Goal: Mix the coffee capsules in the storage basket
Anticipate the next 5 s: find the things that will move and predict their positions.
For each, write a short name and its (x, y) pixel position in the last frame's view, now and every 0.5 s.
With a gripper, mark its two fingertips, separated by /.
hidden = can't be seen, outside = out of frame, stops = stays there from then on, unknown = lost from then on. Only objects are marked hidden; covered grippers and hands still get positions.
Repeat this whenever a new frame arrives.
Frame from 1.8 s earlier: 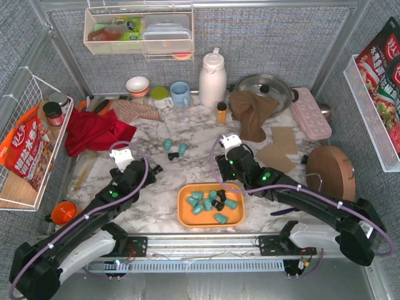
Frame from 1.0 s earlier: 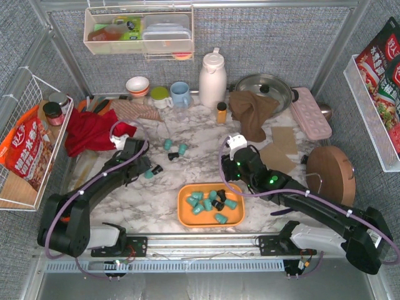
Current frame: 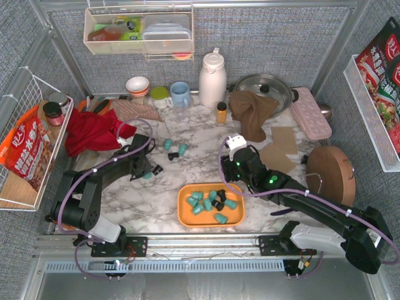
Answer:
teal coffee capsule: (147, 175) hidden hidden hidden (186, 198) stops
robot's left gripper: (143, 175)/(149, 171) (142, 166)/(148, 163) (170, 159)/(176, 160) (191, 181)/(197, 184) (187, 181)/(199, 187) (152, 166)/(175, 169) (132, 166)/(156, 166) (129, 168)/(153, 168) stops
robot's right gripper: (222, 168)/(234, 162) (222, 168)/(234, 162) (226, 167)/(238, 161) (229, 165)/(242, 160) (228, 166)/(242, 160) (220, 167)/(233, 161) (204, 163)/(217, 158) (187, 151)/(199, 149) (182, 149)/(193, 148) (180, 149)/(190, 148) (183, 148)/(193, 146)

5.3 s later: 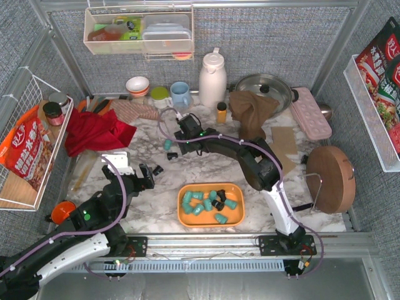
robot's left gripper: (128, 169)/(151, 168) (127, 169)/(151, 167) (127, 169)/(151, 167) (126, 169)/(150, 167) (127, 169)/(150, 167) (128, 169)/(152, 168) (138, 173)/(161, 172) (141, 173)/(163, 170) (143, 176)/(165, 173) (144, 171)/(165, 169) (146, 167)/(164, 176)
robot's right gripper: (183, 149)/(193, 144) (182, 147)/(189, 142) (185, 148)/(190, 145) (195, 148)/(200, 145) (212, 169)/(217, 166) (224, 189)/(228, 185) (222, 197)/(231, 190) (223, 192)/(233, 183) (224, 172)/(242, 163) (228, 165)/(247, 159) (232, 164)/(252, 158)

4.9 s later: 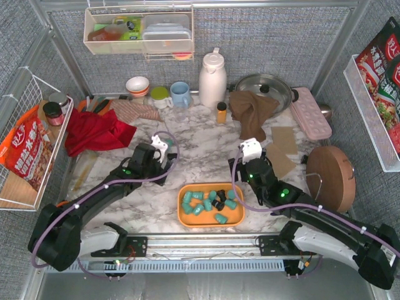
robot's left gripper: (146, 167)/(165, 176) (146, 171)/(159, 181) (150, 167)/(159, 175) (153, 169)/(160, 176) (157, 169)/(161, 173) (176, 157)/(180, 162) (197, 187)/(200, 193) (196, 197)/(200, 205) (184, 171)/(200, 187) (147, 148)/(169, 148) (154, 140)/(167, 141)
robot's right gripper: (232, 164)/(251, 158) (233, 164)/(252, 158) (233, 165)/(252, 158) (232, 165)/(252, 159) (232, 165)/(252, 159) (234, 165)/(253, 158) (242, 162)/(262, 159) (243, 162)/(263, 159) (243, 162)/(265, 158) stops

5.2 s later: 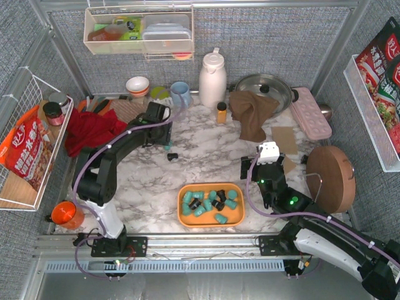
teal coffee capsule: (168, 144) hidden hidden hidden hidden (172, 141) (190, 155) (195, 160) (197, 160) (200, 161) hidden
robot's left gripper: (157, 142)/(168, 143) (160, 146)/(170, 148) (162, 146)/(171, 148) (163, 146)/(171, 148) (164, 149)/(171, 151) (169, 144)/(174, 147) (188, 157)/(192, 162) (194, 161)/(198, 167) (195, 164)/(200, 170) (187, 160)/(201, 178) (163, 155)/(183, 160)
robot's right gripper: (244, 161)/(267, 158) (244, 160)/(267, 158) (244, 161)/(267, 158) (243, 161)/(267, 158) (242, 162)/(265, 158) (226, 164)/(247, 155) (206, 162)/(223, 153) (194, 162)/(208, 155) (191, 167)/(200, 162) (197, 164)/(204, 161) (214, 188)/(221, 183)

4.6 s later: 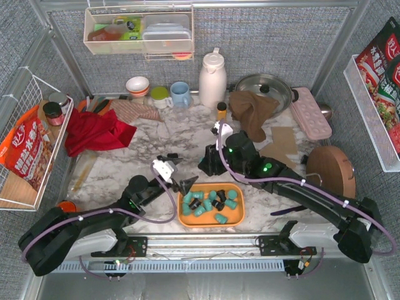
teal coffee capsule: (203, 161) hidden (228, 213) stops
black coffee capsule: (173, 156) hidden hidden hidden hidden hidden hidden (181, 165) (187, 173) stops
robot's left gripper: (183, 159)/(198, 176) (162, 155)/(182, 159) (159, 157)/(180, 157) (161, 156)/(178, 154) (165, 157)/(178, 155) (167, 157)/(177, 155) (169, 153)/(179, 155) (181, 161)/(188, 170) (188, 168)/(194, 179) stops
robot's right gripper: (199, 165)/(206, 161) (216, 192)/(223, 187) (218, 206)/(233, 195) (223, 205)/(237, 194) (223, 203)/(238, 193) (224, 203)/(238, 192) (221, 196)/(236, 185) (205, 177)/(218, 167) (186, 175)/(197, 166) (182, 177)/(193, 169) (180, 176)/(190, 170)

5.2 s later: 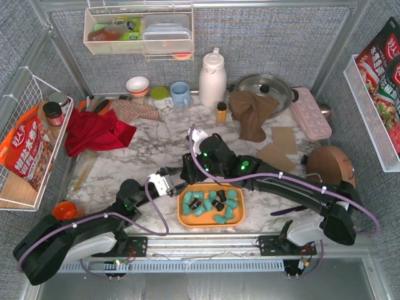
black coffee capsule: (185, 174) (187, 174) (189, 173) hidden hidden hidden hidden hidden (229, 205) stops
robot's left gripper: (190, 167)/(196, 179) (189, 166)/(196, 179) (185, 161)/(197, 183) (151, 147)/(173, 156) (129, 149)/(154, 154) (124, 155)/(149, 159) stops
robot's right gripper: (180, 176)/(189, 170) (182, 175)/(189, 171) (184, 174)/(191, 169) (207, 172)/(214, 167) (214, 193)/(221, 186) (226, 207)/(233, 201) (216, 213)/(224, 207) (219, 201)/(230, 194) (243, 184)/(263, 177) (248, 170)/(272, 163) (252, 150)/(275, 146)

